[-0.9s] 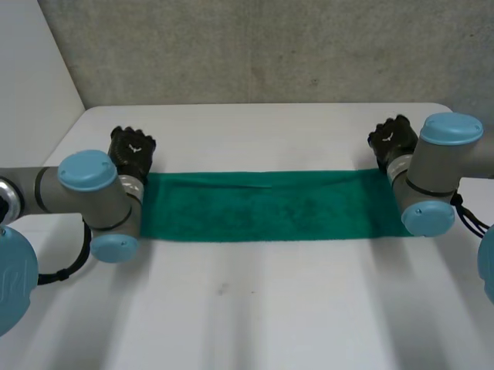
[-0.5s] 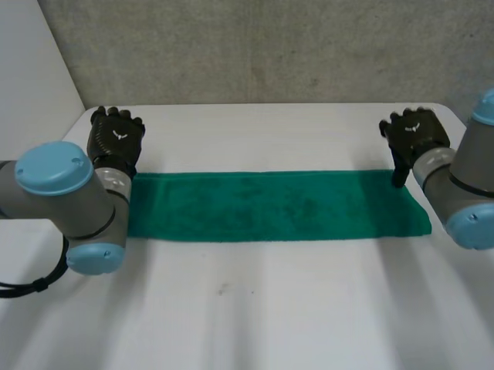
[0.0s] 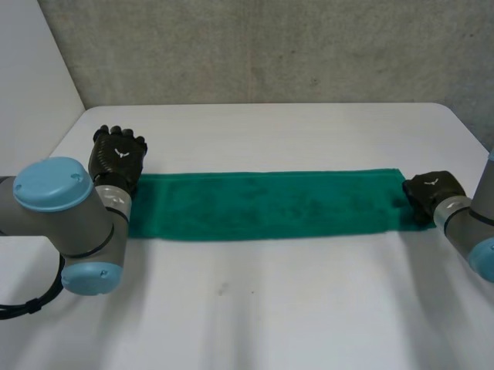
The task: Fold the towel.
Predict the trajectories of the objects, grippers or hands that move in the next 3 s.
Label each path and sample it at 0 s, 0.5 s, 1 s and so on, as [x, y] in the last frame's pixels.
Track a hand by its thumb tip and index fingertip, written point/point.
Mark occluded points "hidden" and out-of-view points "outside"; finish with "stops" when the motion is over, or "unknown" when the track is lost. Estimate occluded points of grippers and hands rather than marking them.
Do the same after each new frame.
green towel: [270, 204] [300, 205] [305, 210] [279, 219] [274, 217] [254, 220] [256, 220]
left robot hand: [135, 187]/[144, 150] [134, 185]/[143, 145] [142, 185]/[153, 142] [158, 186]/[172, 141] [159, 181]/[172, 134] [176, 180]/[186, 126] [233, 244]/[242, 187]
right robot hand: [419, 220]/[407, 200] [363, 180]/[344, 161] [324, 180]/[300, 150] [320, 223]/[296, 175] [325, 210]/[309, 184] [247, 243]/[220, 203] [306, 220]/[289, 161]

